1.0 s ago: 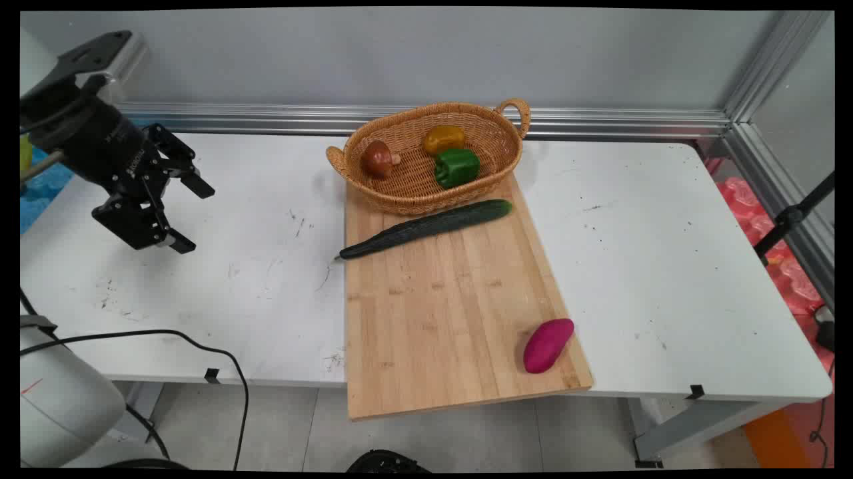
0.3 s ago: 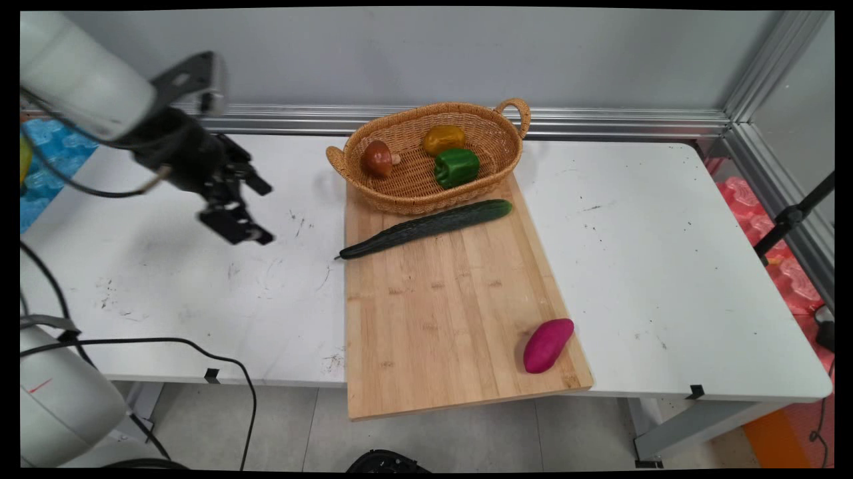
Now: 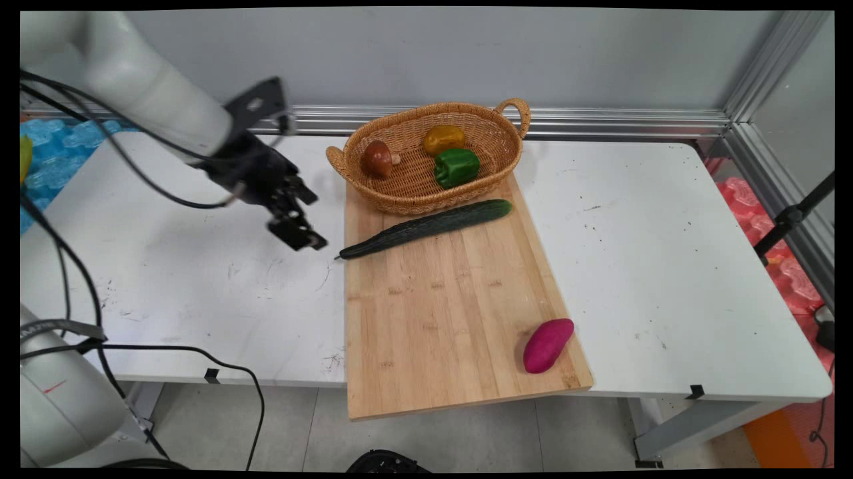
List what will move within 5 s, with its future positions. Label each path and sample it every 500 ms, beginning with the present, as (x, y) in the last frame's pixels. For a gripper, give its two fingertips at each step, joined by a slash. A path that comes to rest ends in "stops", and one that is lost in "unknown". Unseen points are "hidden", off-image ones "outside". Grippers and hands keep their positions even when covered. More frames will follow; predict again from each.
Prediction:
dark green cucumber: (428, 226) (428, 226) (428, 226) (430, 233) (430, 228) (428, 214) (425, 172) (424, 131) (433, 95) (444, 98) (450, 123)
black robot gripper: (324, 243)/(315, 200) (380, 253)/(367, 214) (409, 261)/(395, 225) (411, 255)/(403, 236) (409, 249)/(403, 234) (405, 236)/(399, 220) (400, 194)/(393, 178) (398, 153)/(392, 137) (411, 118)/(405, 103) (424, 119)/(419, 104) (432, 143)/(427, 128)

